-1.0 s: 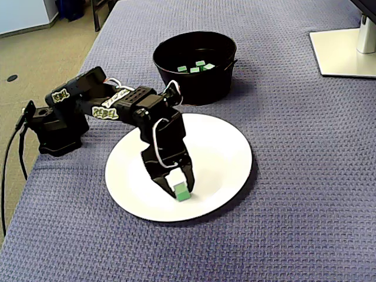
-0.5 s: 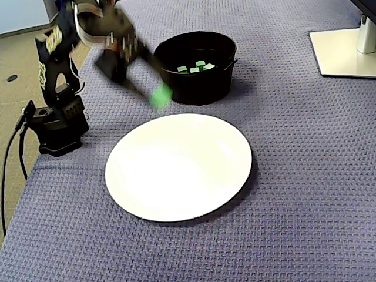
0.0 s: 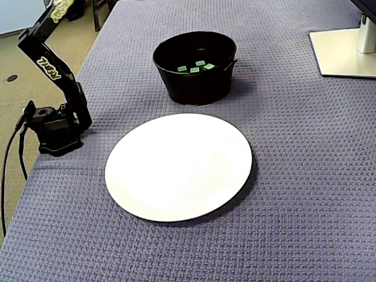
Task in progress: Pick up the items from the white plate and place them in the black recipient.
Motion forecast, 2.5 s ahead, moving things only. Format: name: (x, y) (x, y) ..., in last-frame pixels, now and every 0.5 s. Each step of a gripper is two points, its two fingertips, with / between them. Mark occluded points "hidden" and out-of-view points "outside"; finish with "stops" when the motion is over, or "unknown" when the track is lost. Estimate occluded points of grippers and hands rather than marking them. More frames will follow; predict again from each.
small green cube: hidden (183, 51) (197, 65) stops
gripper: outside (186, 58)/(187, 53) (183, 19)/(184, 1) (157, 18)/(158, 12) (156, 102)/(157, 98) (119, 131)/(119, 130)

